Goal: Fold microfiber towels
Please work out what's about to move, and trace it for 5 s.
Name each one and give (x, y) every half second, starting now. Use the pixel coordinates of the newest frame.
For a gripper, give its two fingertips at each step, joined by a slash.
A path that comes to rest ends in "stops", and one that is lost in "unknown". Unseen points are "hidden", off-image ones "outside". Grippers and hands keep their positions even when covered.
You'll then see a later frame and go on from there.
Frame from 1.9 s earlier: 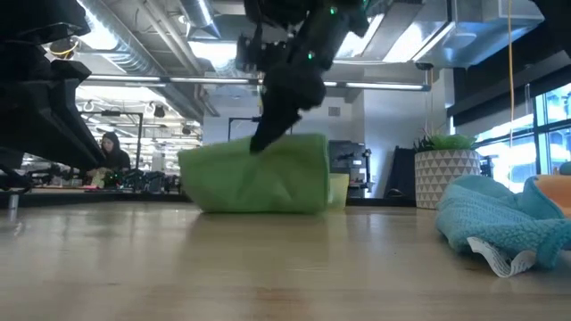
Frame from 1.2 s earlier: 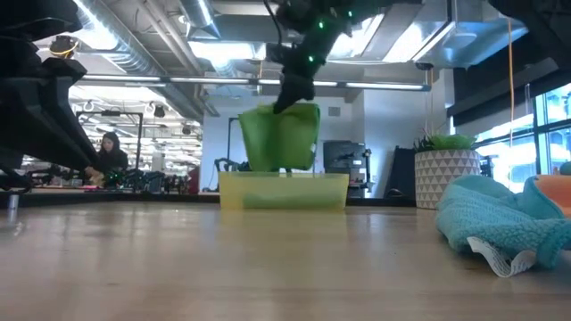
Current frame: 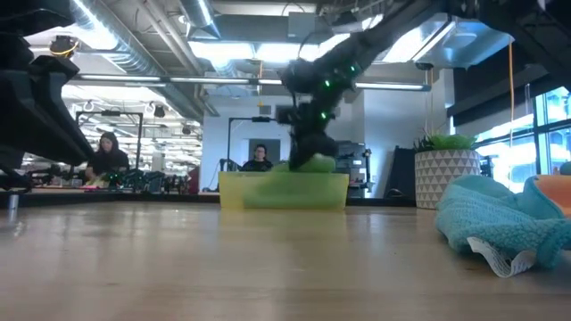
green microfiber towel: (293, 179) (296, 182) (300, 185) (302, 187) (302, 187) (302, 187) (300, 187) (290, 185) (287, 187) (287, 189) (302, 190)
robot's left gripper: (89, 158)/(82, 162) (80, 155)/(72, 159) (80, 155)/(72, 158) (82, 153)/(75, 157) (80, 155)/(72, 159) (80, 155)/(72, 159) (81, 154)/(73, 158) (81, 154)/(73, 158) (80, 155)/(72, 159) (78, 156)/(69, 160) (82, 154)/(74, 158)
robot's right gripper: (291, 170)/(290, 168) (295, 177)/(292, 173) (276, 150)/(275, 148) (270, 169)/(271, 165) (293, 179)/(294, 177) (288, 197)/(289, 193) (285, 189)/(285, 189) (270, 169)/(270, 169) (288, 174)/(288, 177) (306, 173)/(307, 173) (333, 196)/(334, 193)

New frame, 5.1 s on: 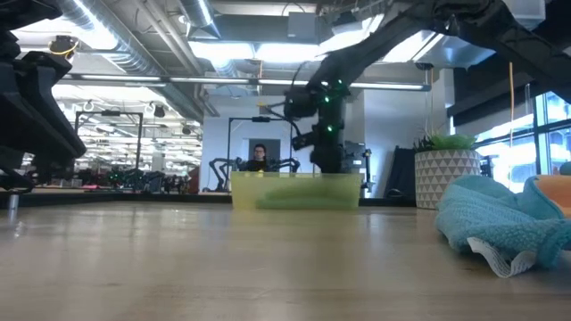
blue microfiber towel: (507, 221) (507, 221) (507, 221) (507, 221) (507, 221) (507, 221) (507, 221) (507, 221) (507, 221) (498, 195) (413, 169)
orange microfiber towel: (560, 196) (560, 196) (560, 196) (560, 196) (560, 196) (560, 196) (560, 196) (560, 196) (560, 196) (560, 199) (543, 205)
robot's left gripper: (82, 154)/(74, 158) (76, 158)/(67, 162) (75, 159)/(66, 163) (75, 159)/(66, 163) (75, 159)/(66, 163) (67, 155)/(57, 158) (79, 126)/(67, 127) (197, 57)/(189, 53) (265, 93)/(262, 95) (180, 136)/(174, 137) (144, 127)/(139, 128)
robot's right gripper: (327, 191)/(328, 188) (298, 173)/(301, 171) (323, 198)/(326, 195) (304, 178)/(307, 176) (300, 172)/(305, 174) (336, 145)/(340, 148) (374, 134)/(374, 136) (511, 110)/(470, 123) outside outside/(546, 248) (338, 65)/(337, 64)

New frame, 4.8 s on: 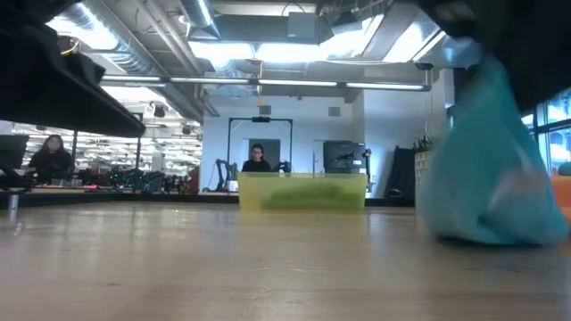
blue microfiber towel: (491, 175) (328, 170) (298, 196) (277, 213) (277, 213) (277, 213) (277, 213) (277, 213) (285, 208) (294, 202) (344, 145)
orange microfiber towel: (560, 202) (525, 209) (521, 209) (521, 209) (521, 209) (521, 209) (521, 209) (521, 209) (521, 209) (521, 209) (514, 211)
robot's left gripper: (143, 133)/(138, 134) (163, 105)/(158, 109) (183, 4)/(179, 8) (159, 0)/(151, 6) (159, 109)/(146, 114) (106, 87)/(84, 97) (155, 113)/(135, 127) (151, 106)/(131, 120) (159, 101)/(142, 113) (150, 34)/(127, 45) outside/(155, 7)
robot's right gripper: (467, 145)/(464, 144) (231, 55)/(231, 55) (224, 101)/(223, 101) (268, 113)/(254, 117) (366, 201)/(355, 179) (434, 219)/(409, 192) (434, 224)/(405, 189) (421, 237)/(405, 209) (416, 238)/(409, 223) (408, 147)/(407, 147) outside

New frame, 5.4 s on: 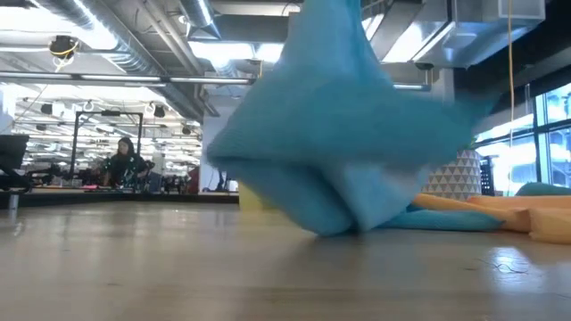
blue microfiber towel: (341, 129) (315, 142) (304, 154) (296, 167) (298, 173) (307, 171) (308, 171) (299, 165) (232, 218) (273, 219) (277, 218)
robot's left gripper: outside outside outside (172, 56)/(144, 76) (267, 158)/(252, 176) (230, 225)/(212, 237) (195, 226)/(178, 236) (148, 233)/(129, 243) outside outside outside
robot's right gripper: outside outside outside (313, 50)/(313, 50) (309, 55)/(309, 55) (332, 57)/(332, 58) (364, 65)/(364, 65) (369, 41)/(369, 43) (447, 191)/(446, 191) (536, 173)/(530, 174) (529, 175)/(523, 176)

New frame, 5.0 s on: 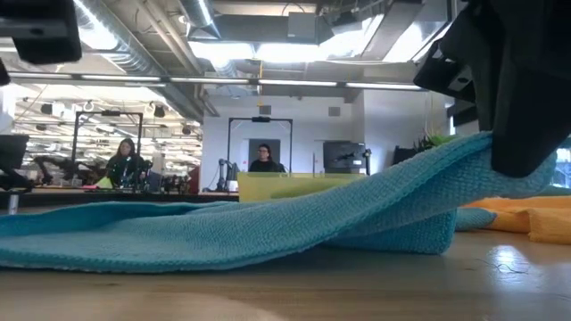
blue microfiber towel: (277, 218) (277, 218) (276, 206) (273, 176) (271, 145) (240, 133) (208, 120) (177, 107) (228, 87) (280, 66) (260, 102)
robot's left gripper: outside outside outside outside (112, 71)/(112, 71) outside outside outside outside outside outside
robot's right gripper: (529, 175)/(523, 176) (526, 175)/(520, 177) (528, 178)/(522, 179) (535, 180)/(528, 181) (401, 59)/(400, 60) outside outside outside outside outside outside

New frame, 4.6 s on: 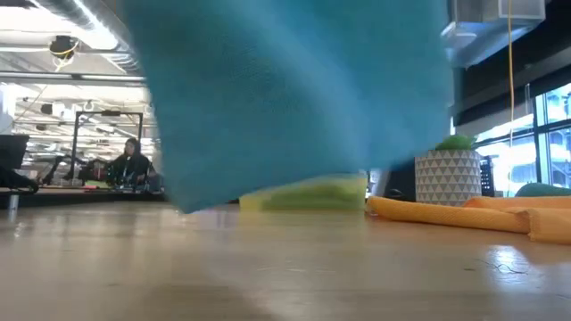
blue microfiber towel: (290, 62) (253, 112) (228, 150) (240, 134) (232, 91) (360, 48) (329, 83) (169, 178) (178, 186) (186, 191) (191, 193)
robot's left gripper: outside outside outside (138, 32)/(138, 32) outside outside outside (55, 76)/(55, 76) (68, 95)/(68, 95) (81, 127)/(81, 127) (69, 125)/(69, 125)
robot's right gripper: outside outside (328, 14)/(328, 13) (338, 65)/(338, 63) outside outside (291, 7)/(291, 7) (267, 108)/(268, 107) (287, 135)/(287, 135) (357, 178)/(356, 178) (375, 174)/(374, 175)

